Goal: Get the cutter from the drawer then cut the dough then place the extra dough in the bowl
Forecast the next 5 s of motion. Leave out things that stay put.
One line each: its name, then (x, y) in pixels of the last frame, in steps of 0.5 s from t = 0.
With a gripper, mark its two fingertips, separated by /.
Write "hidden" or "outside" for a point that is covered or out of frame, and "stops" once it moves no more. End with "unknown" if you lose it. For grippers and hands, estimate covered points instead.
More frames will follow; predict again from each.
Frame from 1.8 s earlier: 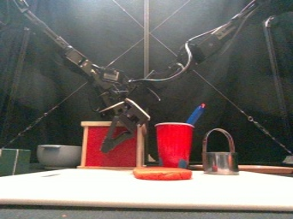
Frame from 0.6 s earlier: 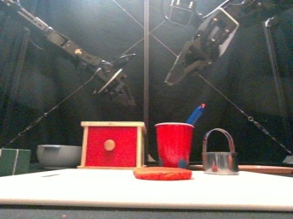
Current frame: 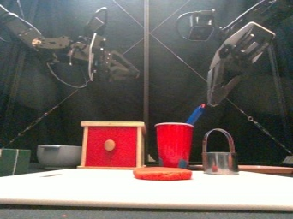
round metal cutter with handle: (220, 155) (220, 155) (220, 155) (216, 151) (196, 139) (175, 138) (163, 138) (165, 144) (164, 145) stops
left gripper: (139, 73)/(137, 77) (134, 77)/(132, 80) (129, 82)/(128, 85) (129, 90)/(127, 93) (128, 91)/(127, 95) (126, 94)/(124, 98) (123, 98)/(121, 102) (123, 99)/(120, 103) (122, 99)/(120, 103) (122, 99)/(120, 103) (124, 82)/(123, 98)
right gripper: (214, 106)/(209, 104) (219, 122)/(211, 120) (222, 134)/(212, 133) (214, 131)/(208, 129) (193, 119)/(188, 118) (173, 116)/(168, 115) (163, 116)/(159, 115) (163, 121)/(159, 119) (161, 122)/(157, 121) (159, 122)/(154, 121) (168, 99)/(163, 96)

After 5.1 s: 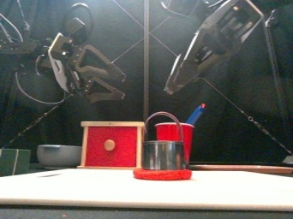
round metal cutter with handle: (163, 147) (163, 147) (163, 147) (164, 147) (164, 147) (164, 147) (163, 150) (163, 154) (163, 155) (159, 153) (167, 152)
left gripper: (124, 78)/(124, 96) (154, 103)/(145, 119) (166, 116)/(151, 126) (162, 121)/(152, 131) (160, 125)/(152, 134) (159, 130)/(153, 136) (157, 138)/(153, 142) (157, 146)/(153, 148) (156, 147)/(152, 149) (150, 142)/(146, 145) (147, 129)/(143, 135)
right gripper: (171, 93)/(166, 90) (187, 113)/(178, 114) (172, 123)/(167, 121) (167, 132)/(163, 129) (169, 134)/(166, 131) (172, 136)/(168, 133) (171, 142)/(168, 139) (171, 149)/(167, 146) (170, 150)/(166, 147) (168, 147)/(164, 144) (170, 146)/(166, 143)

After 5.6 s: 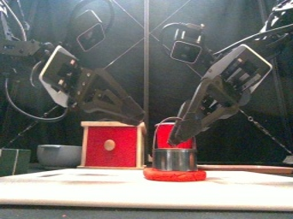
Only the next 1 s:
left gripper: (144, 114)/(139, 123) (144, 145)/(141, 148) (150, 162)/(146, 165)
right gripper: (173, 145)/(169, 142) (170, 141)/(166, 137) (180, 132)/(169, 136)

